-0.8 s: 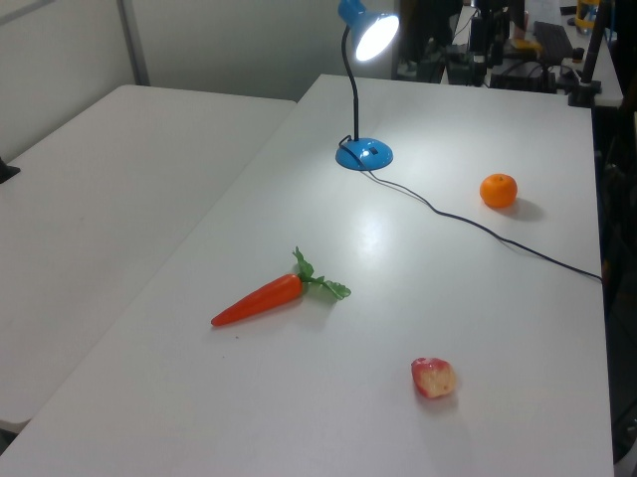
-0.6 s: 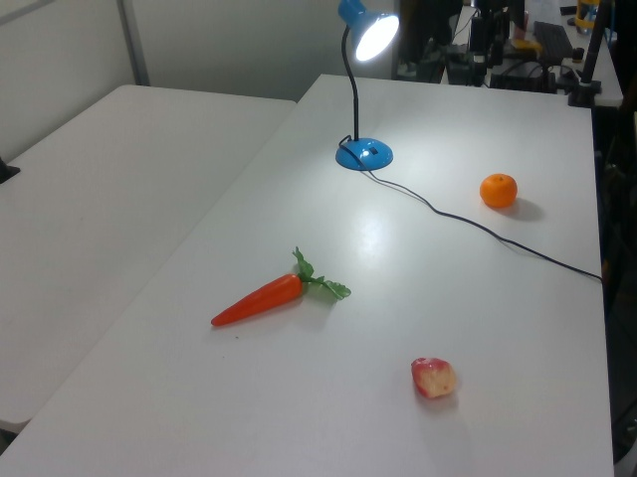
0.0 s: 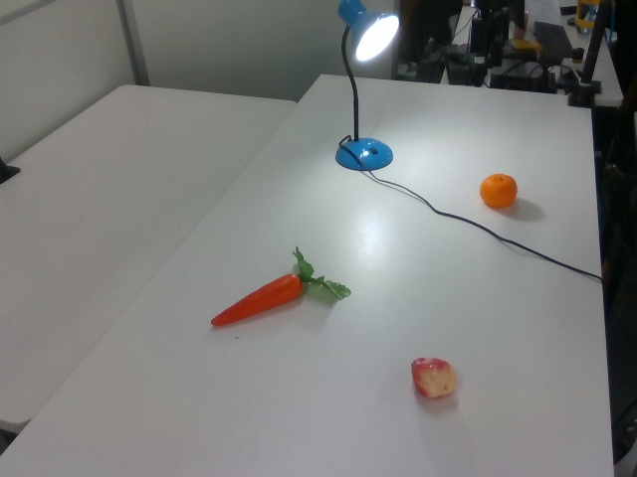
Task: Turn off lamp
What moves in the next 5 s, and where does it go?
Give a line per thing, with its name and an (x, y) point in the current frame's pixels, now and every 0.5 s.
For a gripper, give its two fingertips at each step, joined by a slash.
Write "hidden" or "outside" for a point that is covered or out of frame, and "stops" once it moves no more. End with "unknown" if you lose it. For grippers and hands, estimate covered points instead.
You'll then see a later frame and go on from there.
gripper: (496, 66)/(481, 76) (491, 75)/(486, 78) (485, 73)/(483, 74) (453, 86)/(451, 87) (417, 118)/(414, 119) (393, 123)/(390, 124) (380, 133)/(378, 133) (379, 136)/(377, 137) (377, 143)/(375, 144) stops

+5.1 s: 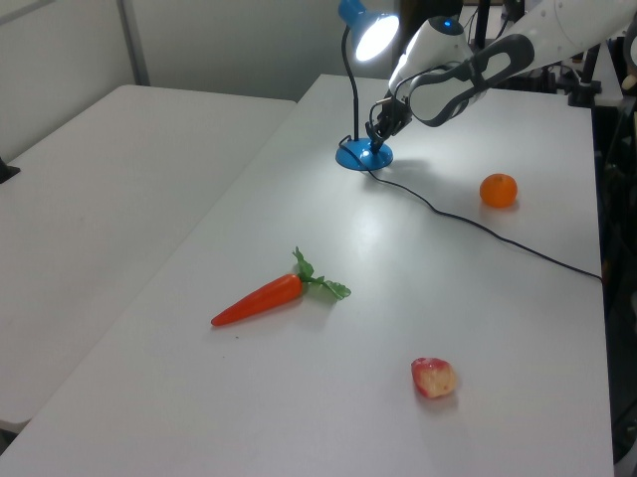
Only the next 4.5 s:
gripper: (375, 147)/(373, 148) (372, 149)/(370, 150) (372, 150)/(370, 151) (372, 151)/(370, 152) (373, 152)/(370, 153) (378, 158)/(376, 159) (383, 161)/(381, 162) (421, 134)/(417, 136) (467, 96)/(455, 103) (480, 83)/(465, 93)

